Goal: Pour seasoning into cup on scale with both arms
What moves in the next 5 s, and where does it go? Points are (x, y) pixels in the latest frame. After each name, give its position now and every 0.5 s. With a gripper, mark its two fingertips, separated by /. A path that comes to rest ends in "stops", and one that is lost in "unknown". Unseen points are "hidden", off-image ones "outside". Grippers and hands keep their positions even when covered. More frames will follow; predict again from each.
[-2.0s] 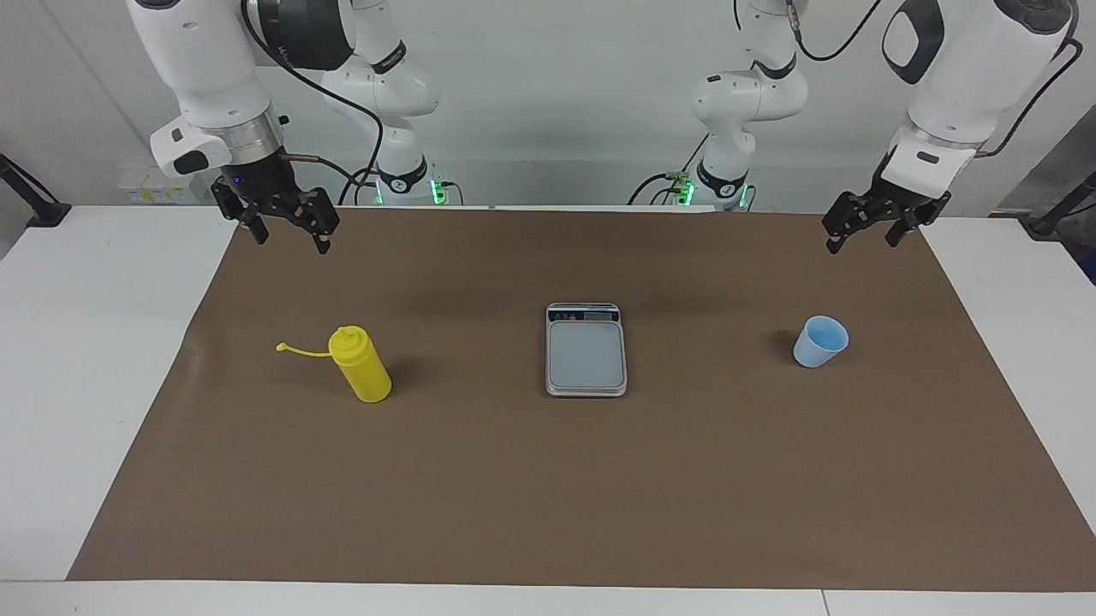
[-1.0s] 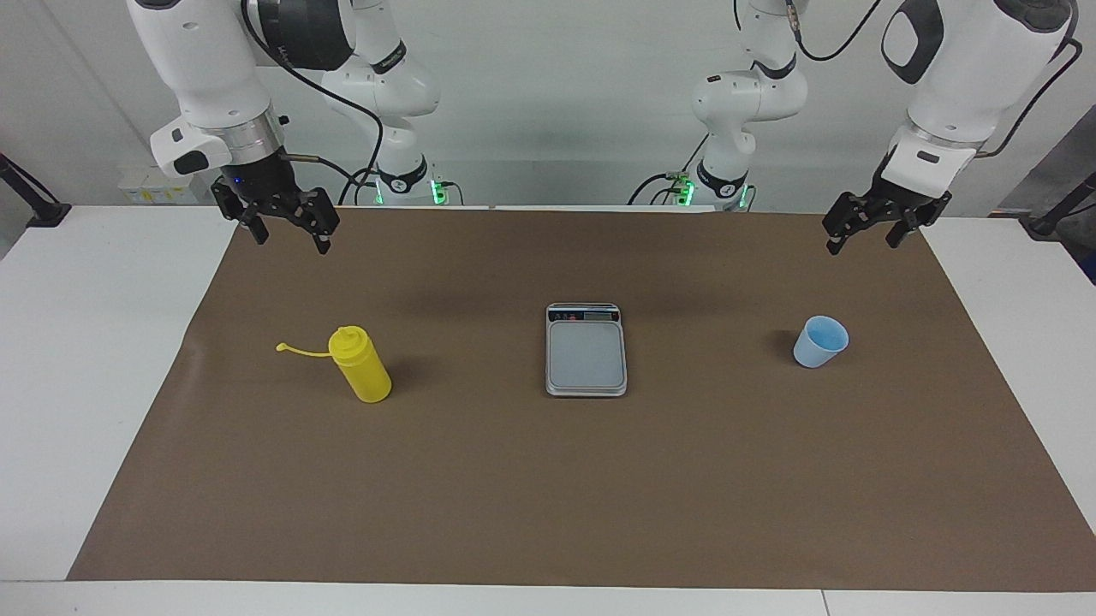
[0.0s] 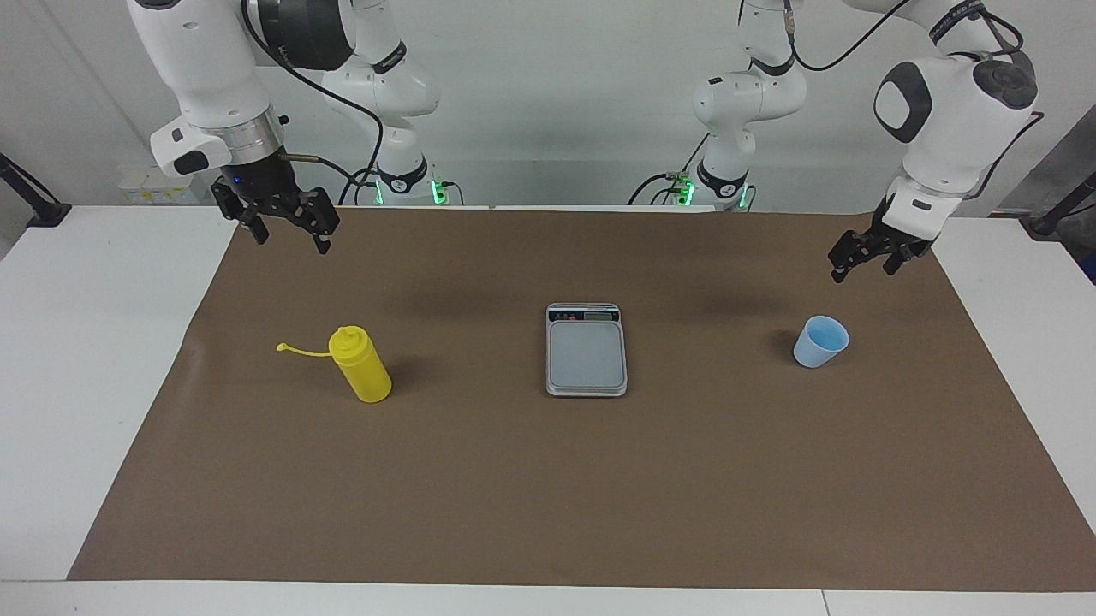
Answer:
blue plastic cup: (820, 342) (820, 342) (820, 342) (820, 342) (820, 342) (820, 342) (820, 342) (819, 342) (815, 341) (808, 339) (784, 342)
robot's left gripper: (841, 277)/(890, 269) (839, 291)/(884, 284) (842, 309)/(885, 302) (842, 320)/(885, 313) (831, 323)/(874, 315) (827, 327)/(867, 319) (814, 333)/(846, 326) (816, 334)/(839, 329) (824, 333)/(829, 332) (824, 335)/(827, 334) (798, 342)/(801, 341)

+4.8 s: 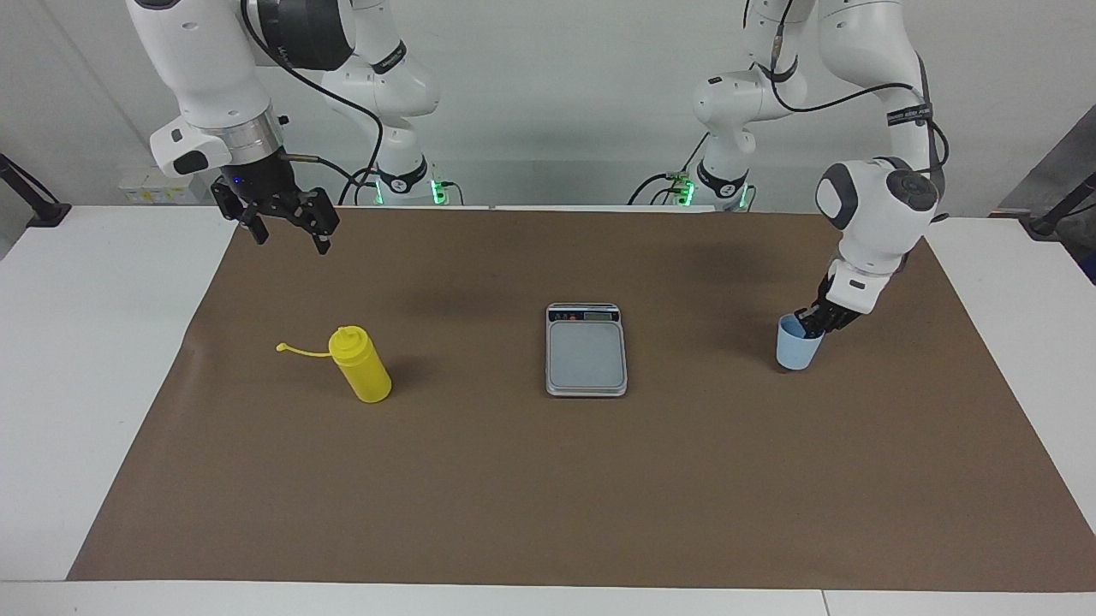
blue plastic cup: (798, 342) (759, 342) (732, 337) (690, 346) (651, 349) (623, 346) (613, 346) (598, 350) stops
robot's left gripper: (809, 341)/(812, 340) (773, 338)/(775, 337) (738, 334)/(741, 333) (702, 342)/(705, 340) (660, 349)/(663, 348) (634, 340)/(636, 338) (622, 345)/(624, 344) (604, 346)/(607, 344) (604, 345)/(607, 344) (603, 349)/(615, 342) (603, 349)/(625, 336)

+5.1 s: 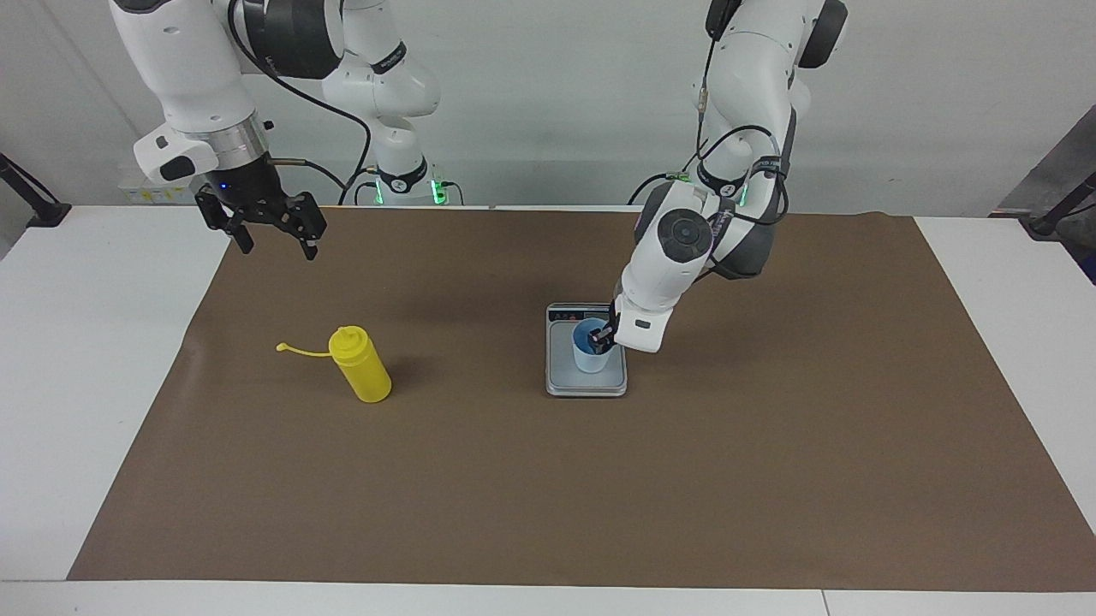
robot's left gripper: (603, 347)/(625, 334) (605, 341)/(628, 328) (632, 338)/(655, 323) (687, 335)/(709, 318) (733, 327)/(757, 314) (786, 310)/(812, 300) (833, 290)/(862, 285) (849, 264)/(885, 260) (839, 260)/(875, 256) (831, 255)/(871, 251) (828, 255)/(882, 250)
robot's right gripper: (251, 258)/(312, 261) (253, 279)/(311, 271) (257, 298)/(310, 279) (261, 315)/(310, 289) (267, 340)/(311, 308) (282, 357)/(323, 322) (305, 367)/(343, 330) (330, 381)/(365, 343) (339, 384)/(373, 346) (349, 391)/(383, 352) (350, 391)/(383, 352)

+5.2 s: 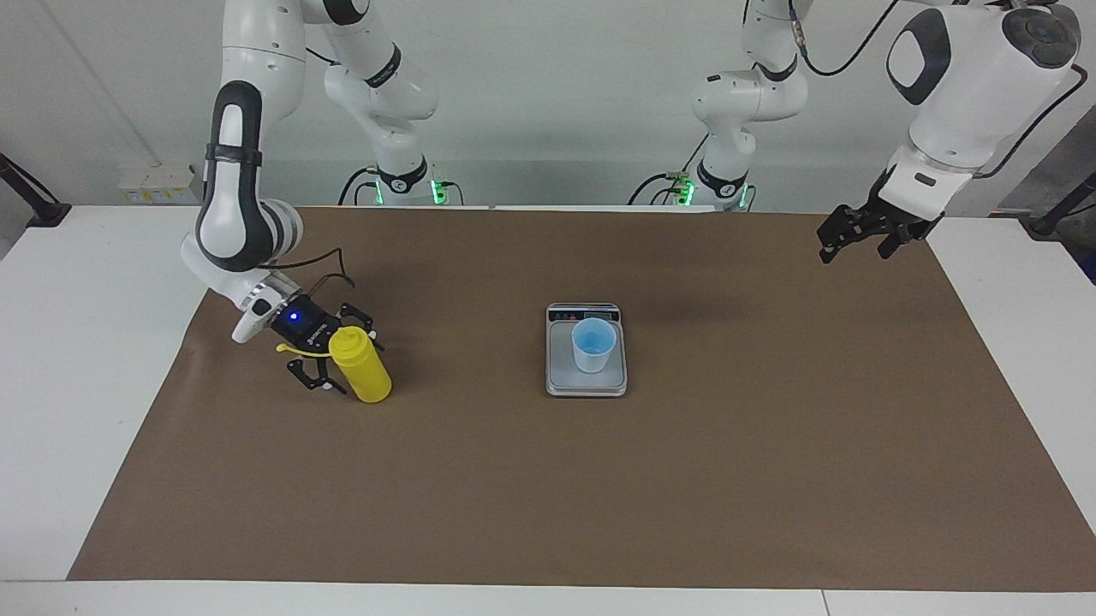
yellow squeeze bottle: (360, 364) (360, 365) (361, 366) (362, 367) (364, 369) (372, 360) (397, 351) (445, 344) (468, 337) (481, 332) (493, 335)
robot's right gripper: (349, 392)/(383, 353) (350, 392)/(383, 353) (364, 388)/(385, 363) (366, 389)/(385, 367) (376, 386)/(393, 365) (382, 377)/(399, 356) (397, 374)/(416, 353) (439, 366)/(457, 347) (463, 358)/(477, 341) (474, 354)/(484, 339) (495, 354)/(500, 341)

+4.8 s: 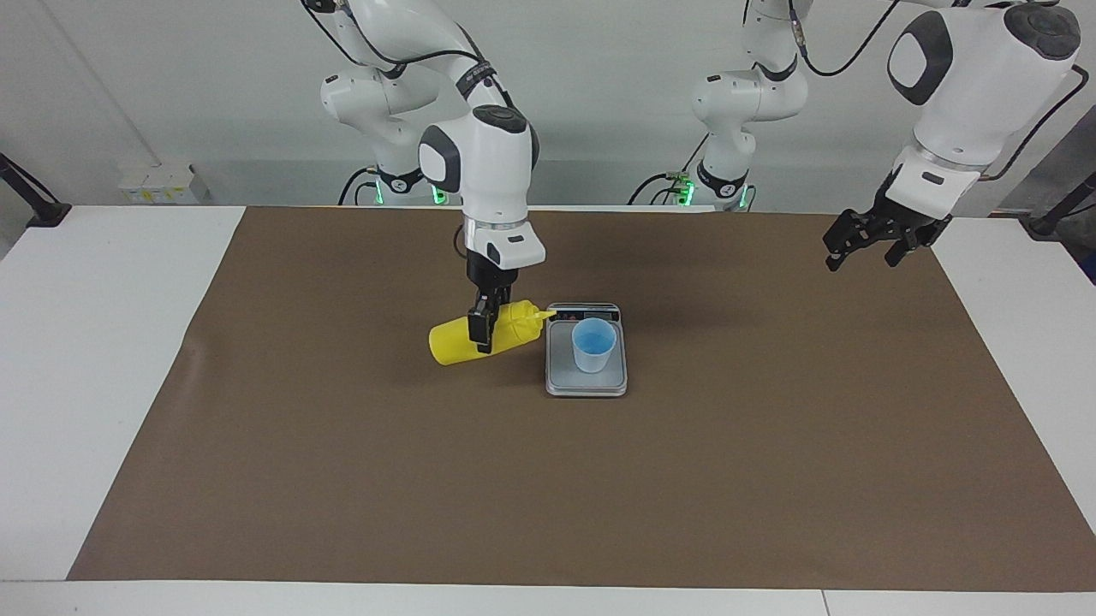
yellow squeeze bottle: (488, 334) (503, 336) (518, 336) (527, 332) (524, 335) (523, 334) (522, 334) (524, 332) (527, 331) (522, 336) (494, 341)
robot's right gripper: (490, 354)/(497, 340) (505, 354)/(509, 342) (516, 354)/(517, 346) (524, 348)/(521, 345) (519, 350)/(516, 349) (521, 347)/(517, 346) (521, 346)/(516, 346) (522, 346)/(517, 345) (525, 344)/(521, 344) (513, 352)/(514, 350) (488, 357)/(501, 351)

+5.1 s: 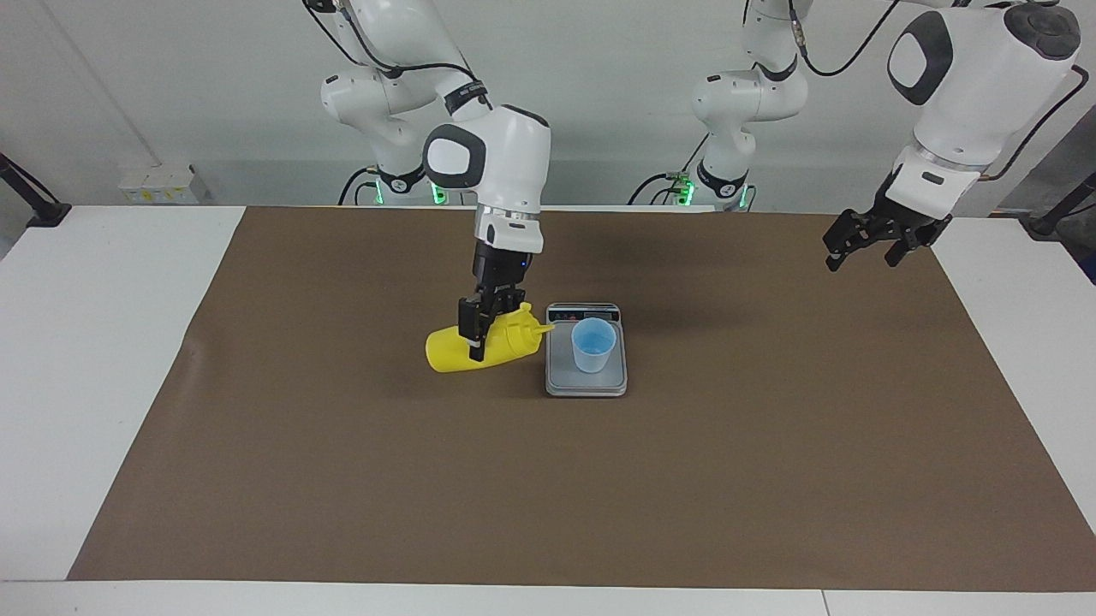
yellow squeeze bottle: (485, 342) (461, 351) (438, 354) (414, 359) (404, 363) (396, 366) (385, 369) (370, 372) stops
robot's right gripper: (477, 361)/(493, 354) (450, 372)/(472, 364) (426, 375)/(451, 364) (403, 382)/(428, 369) (394, 386)/(418, 370) (393, 389)/(415, 372) (384, 391)/(405, 375) (367, 393)/(388, 376) (371, 395)/(392, 378) (370, 395)/(390, 378) (355, 398)/(396, 365)

